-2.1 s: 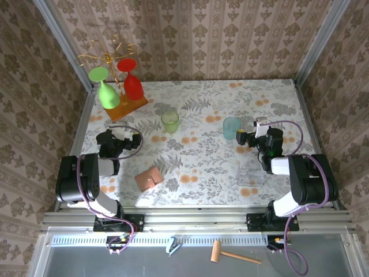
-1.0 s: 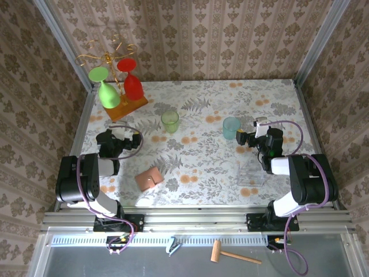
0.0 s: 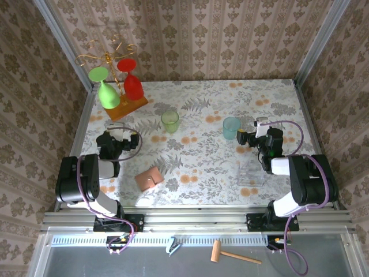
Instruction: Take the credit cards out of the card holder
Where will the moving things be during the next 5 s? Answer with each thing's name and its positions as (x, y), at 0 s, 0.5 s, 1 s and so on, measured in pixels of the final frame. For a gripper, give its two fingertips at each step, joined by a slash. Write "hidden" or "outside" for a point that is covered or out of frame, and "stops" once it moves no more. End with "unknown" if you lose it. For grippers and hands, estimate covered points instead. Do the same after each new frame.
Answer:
clear plastic tray: (251, 174) (251, 174) (251, 174) (251, 174) (251, 174) (251, 174) (249, 174) (245, 174) (242, 174) (240, 173) (234, 170)
robot's left gripper: (116, 129)/(135, 132) (109, 128)/(131, 128) (109, 122)/(130, 121) (105, 130)/(128, 130) (103, 133)/(126, 133) stops
robot's right gripper: (240, 129)/(258, 126) (242, 127)/(261, 125) (249, 134)/(266, 137) (256, 151)/(267, 157) (264, 164)/(271, 170) (263, 167)/(269, 171) (261, 166)/(266, 170) (256, 168)/(260, 170) (253, 168)/(255, 169) (253, 169)/(253, 169) (247, 167)/(247, 167)

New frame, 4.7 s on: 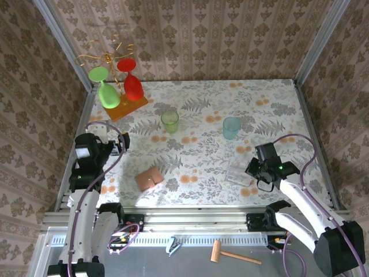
clear plastic tray: (240, 173) (229, 168) (205, 149) (201, 146) (196, 142) stops
robot's left gripper: (101, 134)/(124, 133) (101, 134)/(124, 133) (101, 134)/(124, 133) (101, 134)/(124, 133) (101, 134)/(123, 133) (100, 134)/(123, 132) (101, 134)/(123, 132) (120, 141)/(139, 139) (135, 161)/(152, 157) (141, 174)/(158, 170) (146, 183)/(164, 182)
robot's right gripper: (252, 169)/(252, 169) (242, 163)/(242, 163) (217, 141)/(217, 141) (205, 133)/(205, 133) (206, 134)/(206, 134) (208, 132)/(209, 133) (208, 132)/(210, 132) (208, 127)/(211, 128) (205, 136)/(211, 137) (206, 137)/(211, 138) (206, 140)/(212, 141)

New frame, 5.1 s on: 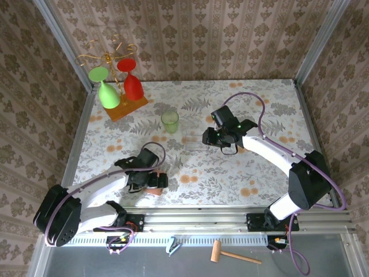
pink leather card holder: (155, 183) (159, 181) (170, 178) (182, 174) (187, 173) stops
robot's left gripper: (145, 184)/(164, 183) (150, 181)/(168, 182) (162, 176)/(179, 177) (176, 175)/(193, 174) (179, 175)/(196, 172) (170, 168)/(180, 163) (166, 169)/(172, 164) (162, 171)/(168, 166) stops
robot's right gripper: (205, 140)/(211, 141) (206, 140)/(212, 141) (206, 140)/(212, 141) (208, 139)/(214, 140) (211, 145)/(217, 146) (207, 157)/(213, 158) (194, 170)/(201, 171) (186, 169)/(192, 169) (187, 170)/(192, 170) stops

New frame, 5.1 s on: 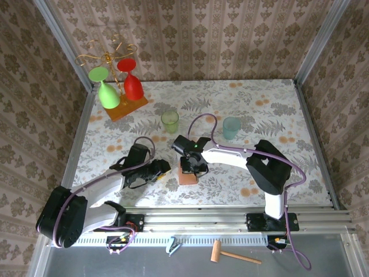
pink leather card holder: (187, 173) (187, 173) (187, 173) (187, 173) (187, 173) (187, 172) (185, 172) (183, 172) (190, 172) (195, 173) (194, 174)
robot's left gripper: (165, 173)/(170, 169) (178, 169)/(181, 166) (184, 168)/(187, 165) (183, 164)/(187, 161) (182, 162)/(186, 160) (177, 155)/(181, 152) (172, 152)/(176, 149) (172, 154)/(176, 151) (184, 160)/(188, 158) (198, 161)/(202, 159) (206, 163)/(209, 161)
robot's right gripper: (189, 171)/(191, 171) (189, 170)/(190, 170) (194, 168)/(198, 169) (199, 167)/(204, 168) (199, 168)/(200, 169) (200, 164)/(200, 164) (192, 160)/(192, 160) (187, 161)/(187, 161) (200, 162)/(200, 162) (218, 171)/(219, 171) (217, 174)/(218, 174)

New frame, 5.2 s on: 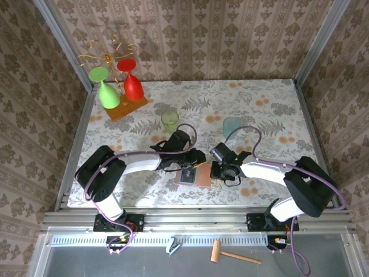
robot's left gripper: (203, 162)/(206, 160) (199, 163)/(202, 161) (198, 165)/(201, 163) (198, 164)/(201, 163) (194, 159)/(197, 158) (175, 168)/(179, 166) (168, 170)/(174, 168) (171, 171)/(176, 168) (172, 171)/(176, 169) (174, 170)/(178, 168) (176, 166)/(180, 164)
robot's right gripper: (215, 174)/(215, 174) (208, 171)/(210, 171) (209, 169)/(215, 170) (201, 167)/(202, 167) (202, 172)/(204, 173) (200, 170)/(202, 171) (200, 170)/(202, 170) (193, 170)/(195, 170) (196, 174)/(197, 174) (198, 173)/(199, 173) (200, 173)/(201, 173)

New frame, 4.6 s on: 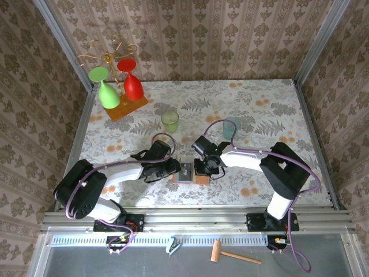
robot's left gripper: (175, 171)/(179, 169) (176, 164)/(180, 163) (181, 164)/(184, 163) (186, 162)/(189, 161) (187, 169)/(189, 168) (185, 173)/(186, 172) (183, 172)/(186, 171) stops
robot's right gripper: (199, 173)/(200, 173) (200, 173)/(201, 173) (200, 172)/(201, 172) (197, 169)/(199, 169) (193, 168)/(195, 168) (191, 170)/(193, 170) (190, 170)/(191, 171) (188, 170)/(192, 171) (188, 170)/(194, 172) (190, 170)/(196, 171) (191, 169)/(197, 171)

